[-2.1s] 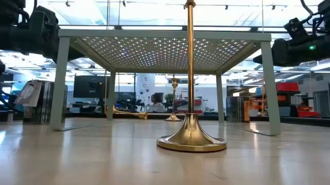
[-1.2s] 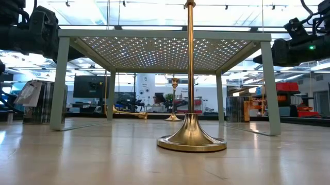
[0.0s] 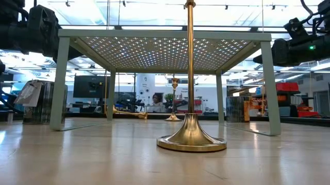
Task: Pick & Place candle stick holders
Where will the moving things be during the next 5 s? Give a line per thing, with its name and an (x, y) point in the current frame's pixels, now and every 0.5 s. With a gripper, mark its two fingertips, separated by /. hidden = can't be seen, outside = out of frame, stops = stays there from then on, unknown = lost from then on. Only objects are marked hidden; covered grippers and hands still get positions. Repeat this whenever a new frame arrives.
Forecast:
robot's right gripper: (255, 56)/(260, 57) (255, 55)/(260, 56) (255, 47)/(260, 50) (255, 45)/(260, 49) (254, 29)/(252, 38) (257, 25)/(253, 36) (251, 50)/(253, 59) (250, 56)/(254, 65) (249, 55)/(255, 66) (251, 61)/(261, 70) (254, 67)/(269, 73)

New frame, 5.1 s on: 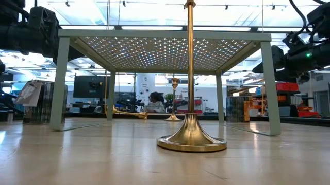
ribbed dark glass candle holder: (238, 109) (238, 109) (238, 109) (237, 109) (232, 109) (227, 109) (227, 109) (225, 109) (222, 109) stops
robot's right gripper: (255, 67)/(269, 74) (251, 72)/(264, 78) (249, 89)/(264, 92) (248, 102)/(263, 103) (242, 108)/(256, 108) (228, 111)/(242, 110) (228, 113)/(242, 112) (221, 103)/(236, 105) (221, 103)/(235, 105) (216, 103)/(232, 105) (213, 112)/(229, 112)

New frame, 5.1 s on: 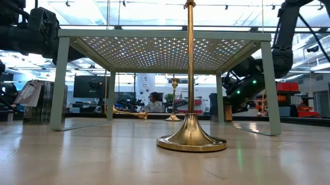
ribbed dark glass candle holder: (221, 109) (222, 109) (222, 109) (223, 108) (225, 98) (228, 73) (226, 43) (216, 21) (196, 20) (182, 27) (176, 35)
robot's right gripper: (213, 112)/(230, 111) (214, 113)/(230, 112) (215, 113)/(230, 112) (218, 114)/(232, 112) (219, 102)/(232, 101) (222, 73)/(234, 76) (216, 36)/(224, 44) (204, 18)/(209, 33) (184, 22)/(191, 36) (161, 33)/(171, 45) (161, 41)/(171, 52)

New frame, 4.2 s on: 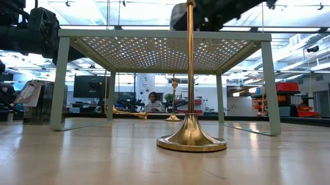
ribbed dark glass candle holder: (186, 23) (180, 30) (173, 38) stops
robot's right gripper: (171, 24)/(180, 37) (161, 39)/(170, 50) (161, 44)/(171, 54) (161, 42)/(170, 54) (160, 41)/(170, 53) (159, 40)/(169, 51) (160, 40)/(168, 50) (160, 40)/(168, 50) (160, 41)/(169, 51) stops

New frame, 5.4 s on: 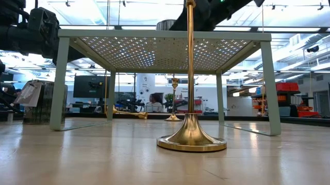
robot's right gripper: (169, 31)/(178, 41) (199, 21)/(203, 33) (267, 11)/(254, 34) outside outside outside outside outside outside outside outside

